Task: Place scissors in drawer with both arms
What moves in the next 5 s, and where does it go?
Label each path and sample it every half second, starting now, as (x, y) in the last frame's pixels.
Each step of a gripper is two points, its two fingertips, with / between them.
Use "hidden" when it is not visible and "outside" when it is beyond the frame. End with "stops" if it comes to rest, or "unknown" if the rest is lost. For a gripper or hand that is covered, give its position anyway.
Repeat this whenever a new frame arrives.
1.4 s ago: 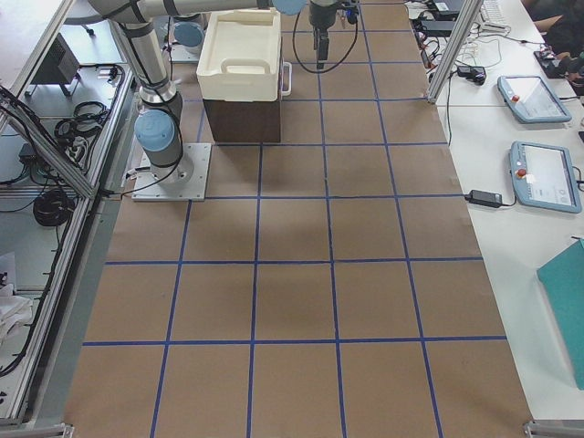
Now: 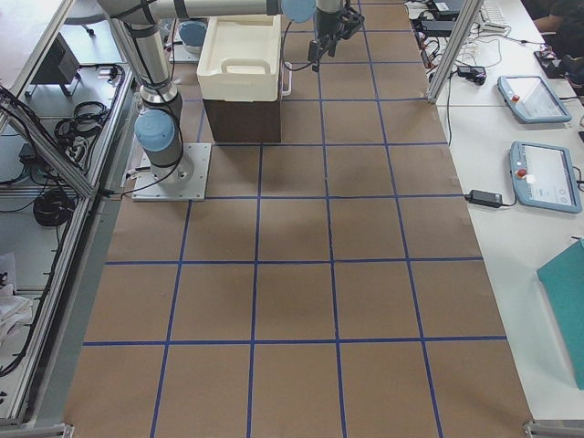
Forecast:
robot's left gripper: outside outside outside outside (350, 5)/(333, 5) (355, 12)/(340, 10) (352, 14)/(336, 13) stops
robot's right gripper: (329, 57)/(316, 71) (332, 66)/(310, 72) (328, 74)/(305, 73) (323, 80)/(301, 76) (318, 81)/(297, 76) (313, 83)/(293, 76) (309, 84)/(289, 76) (306, 83)/(286, 75) stops

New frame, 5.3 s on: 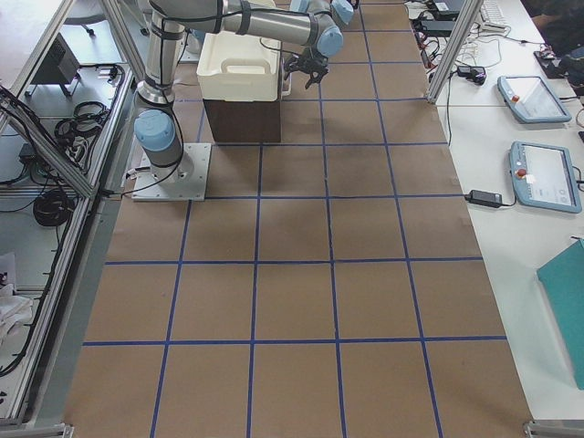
wooden drawer with white handle: (259, 83) (260, 83) (261, 83) (267, 83) (272, 83) (277, 84) (282, 84) (286, 84) (290, 84) (295, 85) (300, 85)
robot's left gripper: (350, 18)/(336, 17) (348, 19)/(338, 18) (346, 19)/(339, 19) (347, 15)/(341, 15) (347, 9)/(345, 9) stops
robot's right gripper: (304, 88)/(285, 80) (304, 89)/(285, 81) (307, 90)/(288, 83) (314, 87)/(294, 82) (321, 84)/(301, 81) (326, 83)/(306, 81) (332, 83)/(312, 82) (335, 83)/(315, 83) (341, 81)/(321, 83) (344, 80)/(325, 83) (348, 79)/(329, 82)

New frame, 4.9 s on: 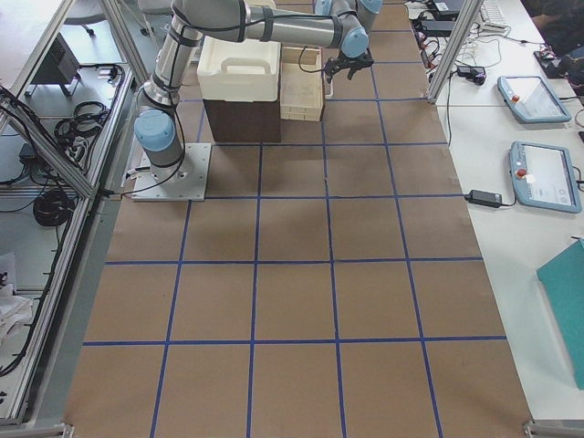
robot's left gripper: (348, 6)/(346, 7) (346, 4)/(343, 4) (344, 4)/(341, 4) (344, 4)/(342, 4) outside (342, 0)/(339, 1) (331, 17)/(328, 18) (313, 35)/(310, 36) (312, 43)/(309, 44) (312, 54)/(308, 54) (307, 59)/(304, 60)
robot's right gripper: (348, 80)/(328, 82) (350, 79)/(331, 82) (353, 80)/(335, 84) (356, 79)/(337, 83) (358, 68)/(340, 75) (359, 73)/(347, 87) (359, 82)/(354, 97) (362, 89)/(358, 106) (364, 95)/(358, 111) (361, 87)/(355, 104) (346, 77)/(344, 98)

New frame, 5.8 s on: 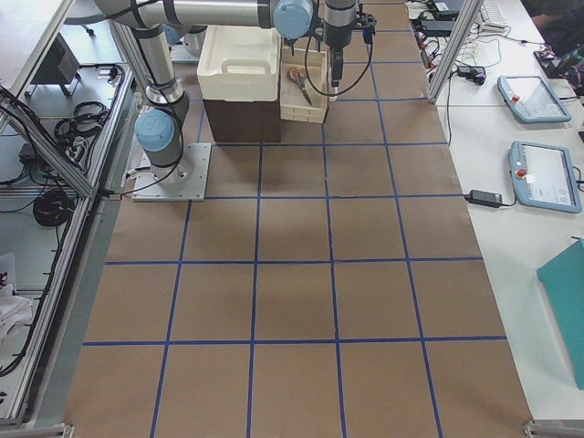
robot's left gripper: (317, 54)/(295, 57) (315, 30)/(292, 34) outside outside outside outside outside stops
robot's right gripper: (334, 67)/(335, 87) (327, 66)/(329, 86) (323, 64)/(325, 83) (322, 62)/(324, 81) (320, 60)/(322, 79) (318, 61)/(320, 80) (318, 66)/(320, 84) stops

